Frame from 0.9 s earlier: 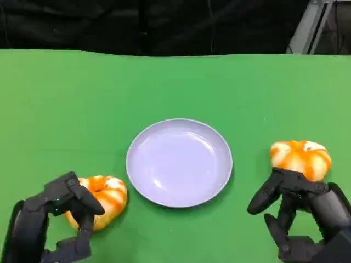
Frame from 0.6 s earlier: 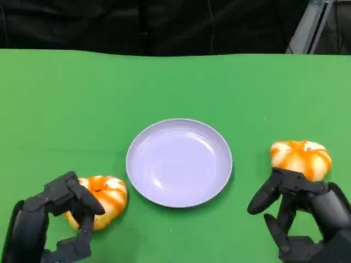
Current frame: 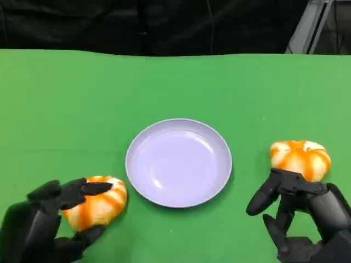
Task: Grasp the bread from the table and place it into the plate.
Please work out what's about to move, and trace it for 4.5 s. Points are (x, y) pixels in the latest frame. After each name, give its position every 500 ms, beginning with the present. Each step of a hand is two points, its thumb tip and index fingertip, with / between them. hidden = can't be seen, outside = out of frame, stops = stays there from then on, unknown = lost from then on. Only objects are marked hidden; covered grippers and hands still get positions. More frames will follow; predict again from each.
orange striped bread: (95, 203) (97, 203) (94, 199) (123, 174) (153, 148) (179, 139) (166, 152) (159, 159) stops
left robot hand: (103, 227)/(111, 186) (98, 244)/(104, 179) (94, 224)/(108, 183) (122, 200)/(135, 162) (150, 176)/(163, 142) (173, 170)/(190, 129) (158, 179)/(183, 130) (140, 189)/(166, 142) (116, 198)/(134, 170) (91, 206)/(102, 199)
right robot hand: (264, 216)/(248, 213) (263, 215)/(247, 213) (262, 216)/(246, 214) (261, 217)/(245, 215) (260, 219)/(245, 216) (259, 220)/(243, 217) (258, 219)/(242, 217) (258, 219)/(242, 217) (260, 219)/(243, 217) (261, 219)/(245, 216)

